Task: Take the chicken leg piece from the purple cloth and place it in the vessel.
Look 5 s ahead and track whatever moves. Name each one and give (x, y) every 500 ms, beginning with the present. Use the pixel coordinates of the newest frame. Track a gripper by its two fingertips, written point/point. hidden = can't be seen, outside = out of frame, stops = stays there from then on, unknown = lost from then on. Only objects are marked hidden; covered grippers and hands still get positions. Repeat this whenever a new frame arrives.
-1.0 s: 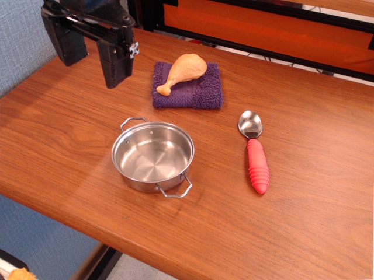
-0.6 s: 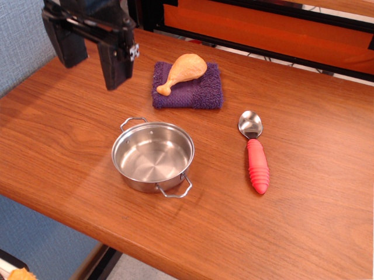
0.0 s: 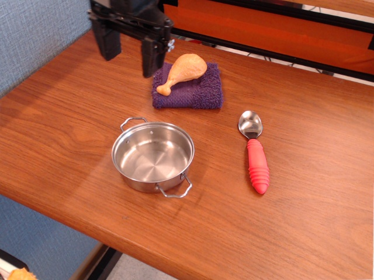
toy chicken drumstick: (184, 71) (184, 71) (184, 71) (182, 70) (181, 69) (178, 56) (178, 57) (166, 105) (167, 136) (160, 148) (148, 157)
black robot gripper: (111, 58)/(150, 75) (136, 66)/(171, 81) (152, 73)/(182, 86) (153, 78)/(177, 89) (155, 83)/(172, 91) (151, 74)/(167, 82) (148, 79)/(165, 87) (130, 132)/(152, 141) (133, 160)/(154, 169) (124, 165)/(148, 177) (104, 157)/(147, 173)

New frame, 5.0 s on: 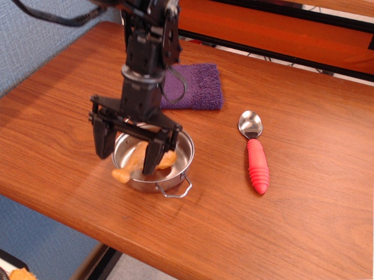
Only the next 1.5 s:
black robot gripper: (104, 157)/(147, 173) (113, 112)/(155, 130) (155, 68)/(199, 85) (199, 61)/(244, 75)

